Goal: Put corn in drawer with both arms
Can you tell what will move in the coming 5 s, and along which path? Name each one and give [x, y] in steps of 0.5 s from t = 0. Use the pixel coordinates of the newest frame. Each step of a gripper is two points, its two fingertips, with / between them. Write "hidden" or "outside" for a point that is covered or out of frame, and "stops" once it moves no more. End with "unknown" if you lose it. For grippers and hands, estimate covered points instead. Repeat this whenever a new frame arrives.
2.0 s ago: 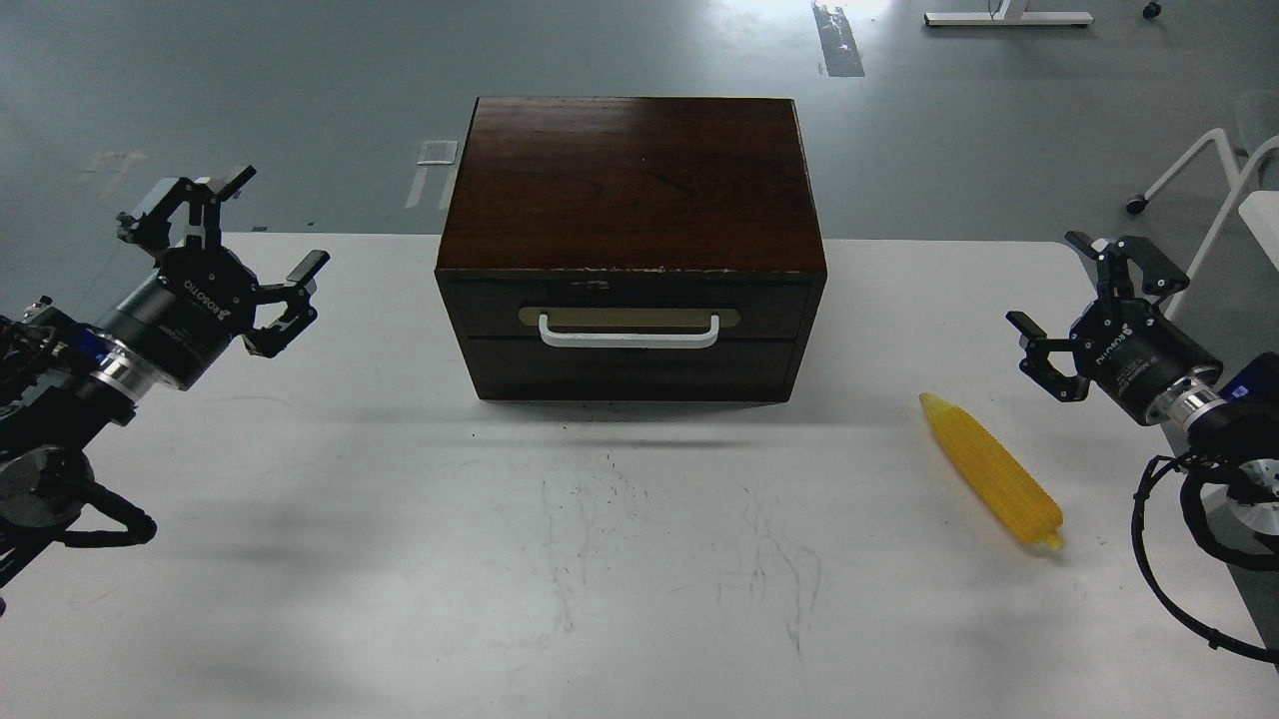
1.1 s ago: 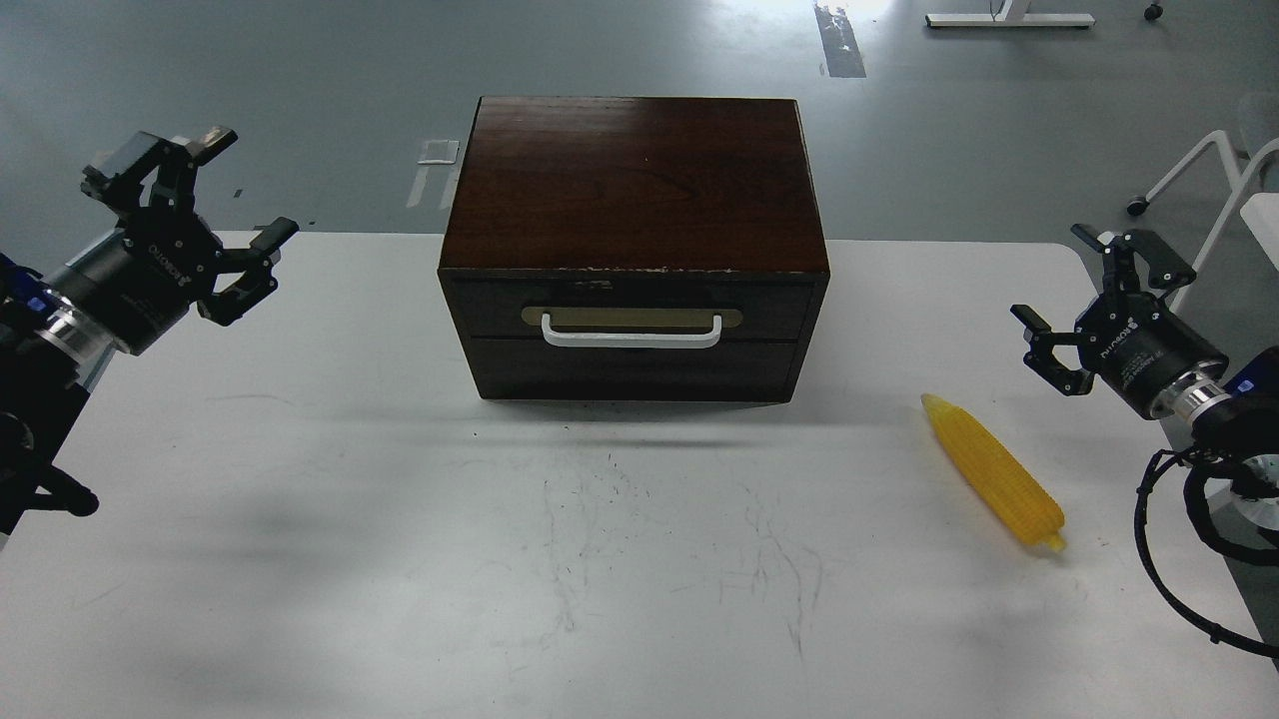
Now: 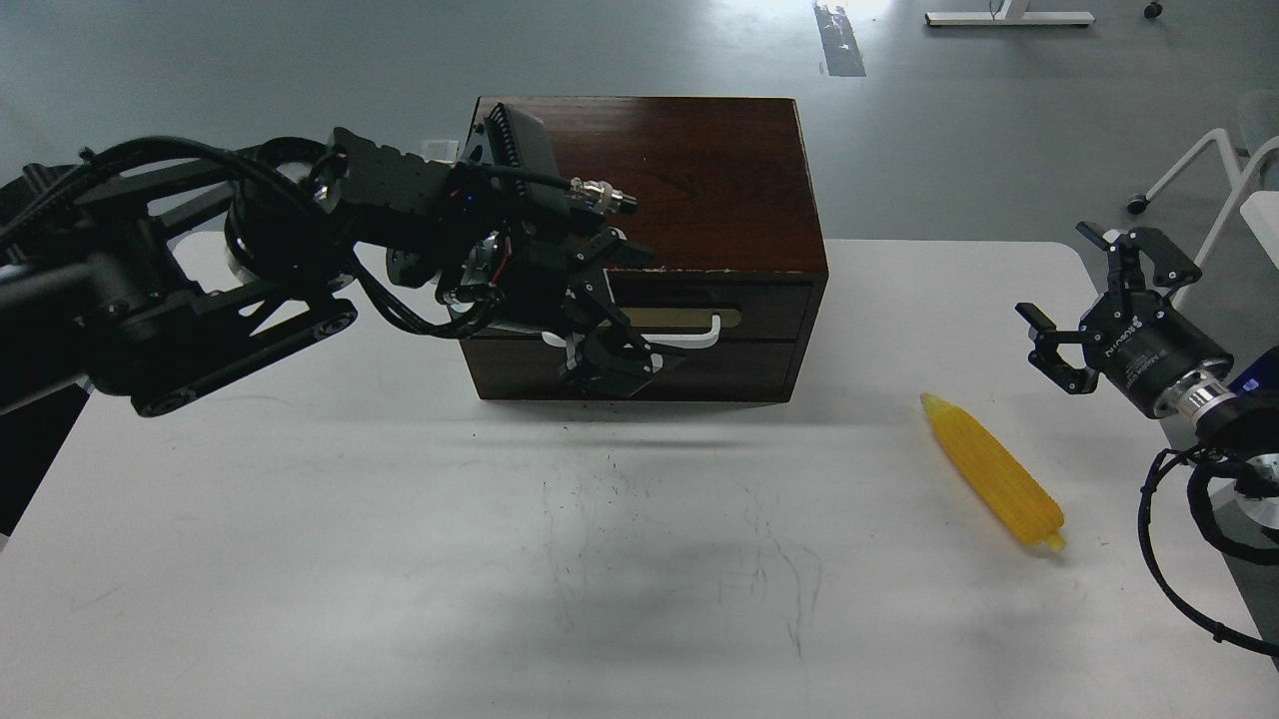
dark wooden drawer with white handle: [630, 306] [630, 306] [630, 306] [630, 306] [630, 312] [630, 328] [630, 345] stops
robot's left gripper: [679, 358]/[651, 268] [673, 390]/[652, 303] [654, 397]/[632, 315] [649, 408]/[627, 327] [655, 434]/[636, 351] [655, 477]/[643, 389] [642, 509]/[636, 415] [637, 492]/[630, 398] [649, 479]/[646, 379] [654, 259]/[612, 237] [313, 60]/[356, 155]
robot's right gripper: [1086, 229]/[1026, 302] [1085, 229]/[1026, 303] [1086, 231]/[1027, 304] [1086, 232]/[1027, 305] [1090, 234]/[1032, 307] [1095, 235]/[1036, 308] [1094, 239]/[1036, 312] [1095, 239]/[1036, 312] [1095, 239]/[1036, 312] [1101, 240]/[1042, 313] [1126, 239]/[1067, 313]

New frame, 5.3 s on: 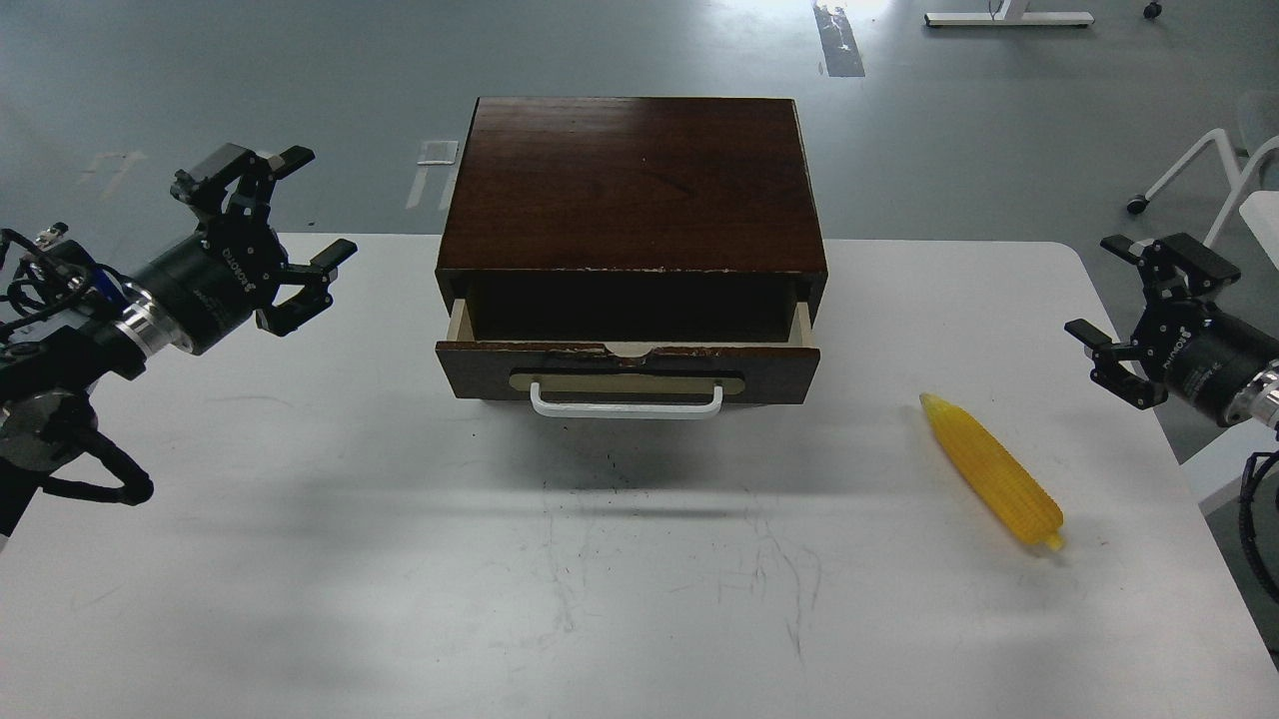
yellow corn cob: [993, 471] [993, 471] [993, 471] [999, 424] [1006, 358] [948, 268] [758, 264] [644, 281] [643, 301] hidden hidden
robot's right gripper: [1105, 244]/[1073, 322] [1020, 356]/[1071, 381] [993, 445]/[1053, 445] [976, 465]/[996, 462] [985, 451]/[994, 450] [974, 195]/[984, 190] [739, 212]/[747, 199] [643, 304]/[645, 287] [648, 332]/[655, 275] [654, 329]/[665, 255] [692, 165]/[751, 119]

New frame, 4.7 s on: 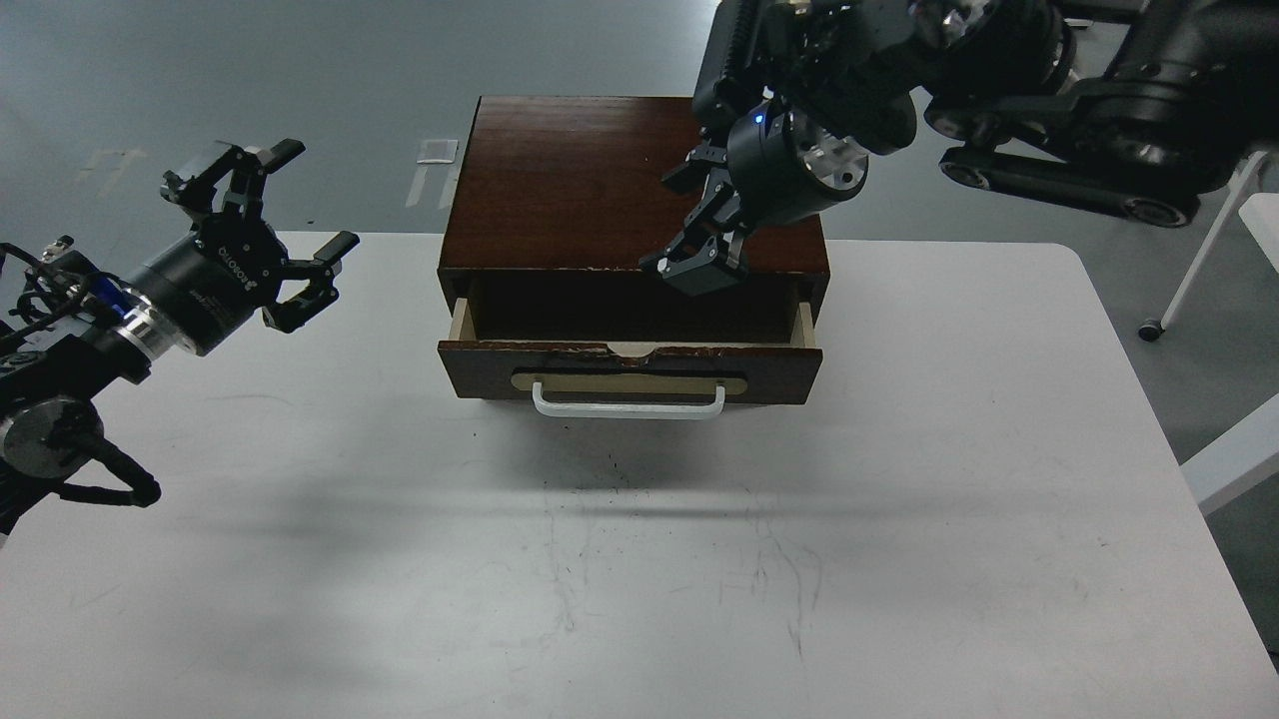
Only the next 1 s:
yellow corn cob: hidden [636, 288] [620, 311]
robot's left gripper: [286, 137]/[343, 221] [294, 149]/[349, 232] [300, 171]/[355, 253]
robot's right gripper: [654, 289]/[674, 205] [783, 100]/[833, 122] [976, 135]/[944, 216]

